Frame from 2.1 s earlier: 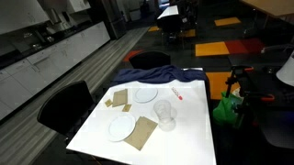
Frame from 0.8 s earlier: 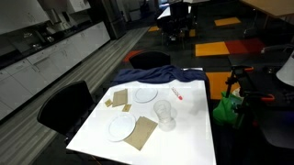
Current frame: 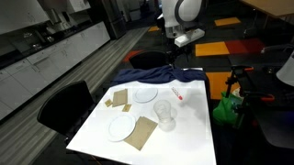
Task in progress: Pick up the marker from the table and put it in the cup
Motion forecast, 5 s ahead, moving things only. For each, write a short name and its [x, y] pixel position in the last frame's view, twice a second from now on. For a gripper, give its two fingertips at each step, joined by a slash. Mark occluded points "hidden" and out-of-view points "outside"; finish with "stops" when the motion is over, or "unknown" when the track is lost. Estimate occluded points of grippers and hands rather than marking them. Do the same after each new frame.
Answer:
white marker with red cap: [177, 94] [177, 94] [177, 94] [177, 94] [177, 94] [177, 94] [177, 94] [177, 94] [176, 94] [174, 87] [171, 77]
gripper: [186, 62]/[174, 68] [186, 71]/[175, 78] [186, 78]/[175, 85] [185, 79]/[175, 86] [184, 82]/[173, 89] [182, 84]/[171, 90] [181, 88]/[173, 93] [178, 91]/[174, 94] [176, 92]/[173, 93] [173, 86]/[172, 88] [170, 75]/[168, 77]

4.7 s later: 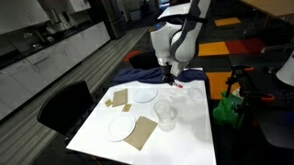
white marker with red cap: [174, 84] [169, 73] [166, 64] [163, 64] [158, 70] [153, 75] [150, 78] [149, 80] [150, 81] [151, 82] [155, 87]
gripper: [172, 83]/[171, 85] [168, 72]/[167, 74] [165, 63]/[164, 65] [164, 63]/[163, 65] [155, 70]/[155, 72] [151, 77]/[151, 78] [147, 79]/[148, 79] [148, 82]/[150, 82] [151, 84]/[153, 85] [149, 83]/[152, 83] [154, 82]/[158, 82]

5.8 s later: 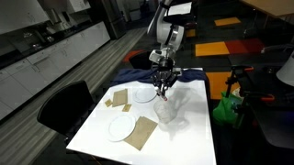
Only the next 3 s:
white marker with red cap: [161, 94] [161, 98] [161, 105] [162, 113] [166, 117] stops
gripper: [159, 95]/[163, 95] [158, 99]/[162, 100] [158, 103]/[162, 103] [157, 105]/[165, 105] [153, 103]/[169, 103] [148, 98]/[165, 98] [145, 85]/[163, 85]

